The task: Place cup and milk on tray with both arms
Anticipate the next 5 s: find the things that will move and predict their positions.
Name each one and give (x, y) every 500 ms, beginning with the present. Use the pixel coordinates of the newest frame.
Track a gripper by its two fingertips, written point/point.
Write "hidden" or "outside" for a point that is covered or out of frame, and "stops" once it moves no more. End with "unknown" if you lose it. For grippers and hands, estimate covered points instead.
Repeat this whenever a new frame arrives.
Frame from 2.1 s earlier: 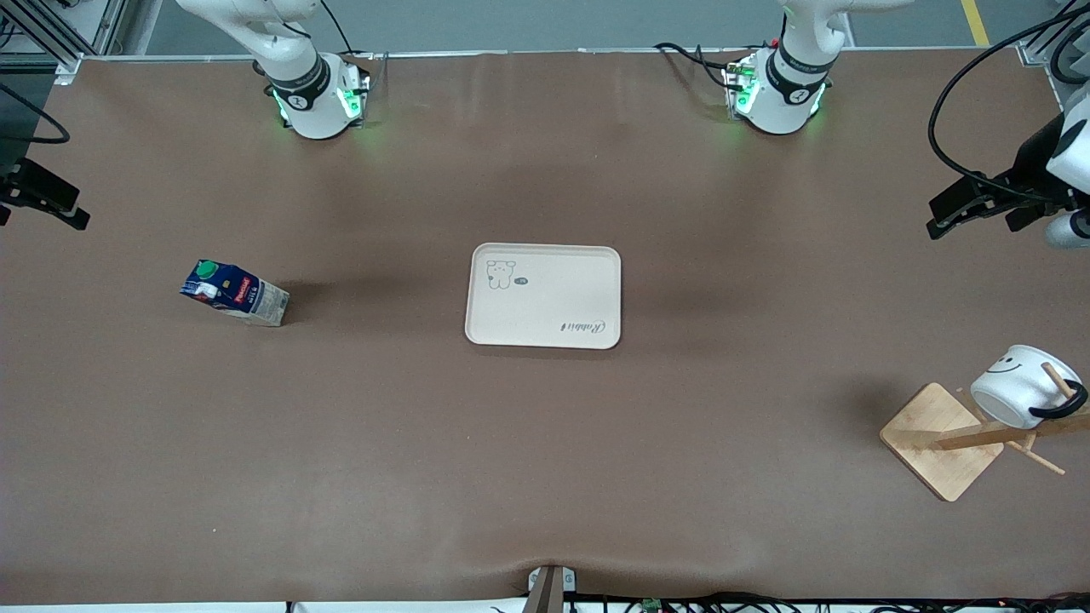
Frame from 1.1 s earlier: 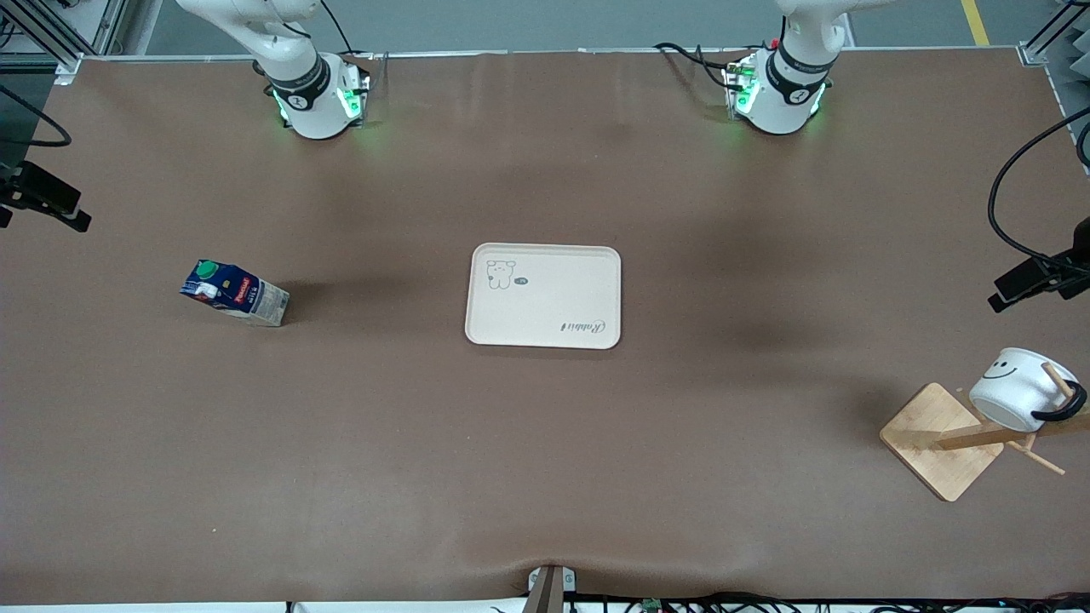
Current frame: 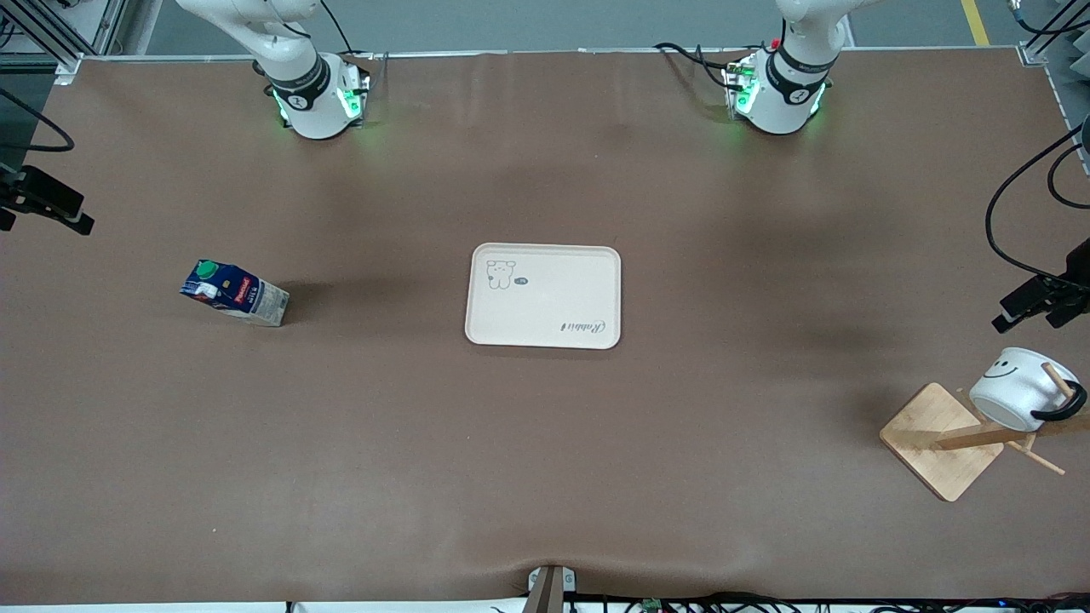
white mug with black handle: (1024, 388) (1026, 393) (1029, 398) (1032, 392) (1029, 392) (1024, 370) (1014, 353) (974, 354) (864, 349) (718, 322) (635, 295)
robot's left gripper: (1000, 328)/(1050, 323) (994, 355)/(1041, 354) (1000, 380)/(1034, 384) (999, 384)/(1006, 385) (999, 385)/(1003, 385) (989, 367)/(992, 368) (983, 344)/(986, 345) (946, 350)/(949, 351) (847, 339)/(850, 340) (671, 306)/(675, 307) (599, 293)/(602, 293)
robot's right gripper: (15, 224)/(87, 228) (16, 225)/(88, 229) (15, 225)/(88, 229) (15, 225)/(87, 229) (16, 226)/(88, 230) (17, 227)/(89, 231) (17, 227)/(89, 231) (17, 227)/(89, 231) (19, 229)/(91, 233) (38, 241)/(107, 245) (62, 263)/(127, 266)

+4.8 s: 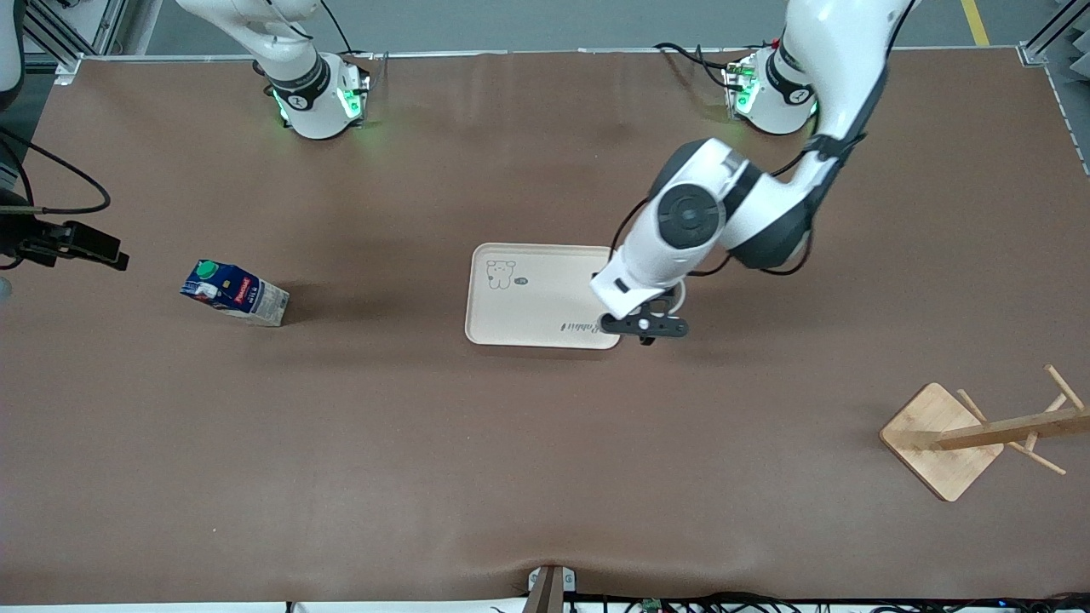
white mug with black handle: (657, 300) (605, 289) (597, 291) stops
blue and white milk carton: (237, 293) (237, 293) (237, 293) (237, 293) (237, 293) (237, 293) (237, 293) (237, 293) (237, 293) (240, 301) (329, 284)
robot's left gripper: (621, 297)/(624, 297) (575, 286)/(578, 286) (565, 282)/(568, 282) (564, 289)/(577, 288) (546, 305)/(591, 301) (625, 334)/(679, 322) (757, 330)/(819, 319) (890, 305)/(962, 294) (934, 252)/(1014, 244) (955, 230)/(1034, 220) (950, 231)/(1030, 222)
robot's right gripper: (56, 259)/(122, 263) (79, 272)/(139, 276) (115, 281)/(169, 285) (128, 283)/(179, 288) (125, 290)/(175, 297) (148, 305)/(194, 318) (166, 281)/(211, 291) (180, 285)/(224, 295) (197, 278)/(227, 284) (191, 288)/(221, 291) (295, 266)/(329, 266)

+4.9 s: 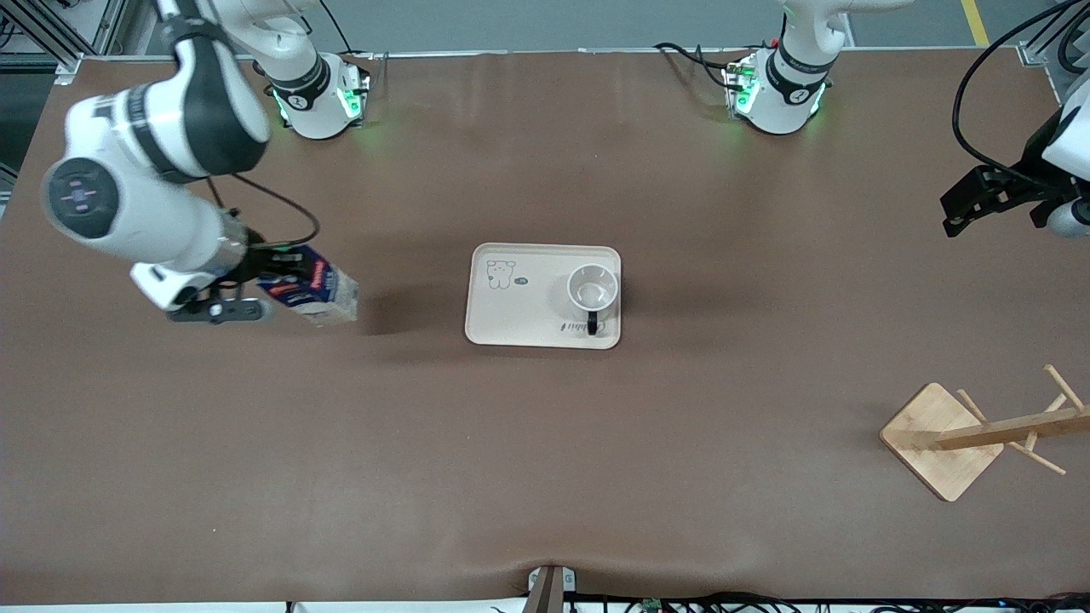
blue and white milk carton: (310, 286) (443, 271) (499, 279) stops
robot's left gripper: (951, 230)/(1030, 222) (950, 231)/(1030, 223) (951, 233)/(1031, 224) (952, 234)/(1031, 226) (950, 235)/(1028, 227) (948, 234)/(1026, 227) (939, 234)/(1014, 226) (911, 222)/(982, 217) (896, 216)/(967, 211) stops
robot's right gripper: (277, 272)/(310, 271) (417, 247)/(449, 248) (473, 260)/(503, 262) (471, 259)/(514, 262) (469, 263)/(517, 268) (448, 243)/(500, 255) (374, 266)/(427, 285) (204, 318)/(259, 329) (132, 337)/(191, 342) (121, 339)/(182, 338) (87, 287)/(156, 287)

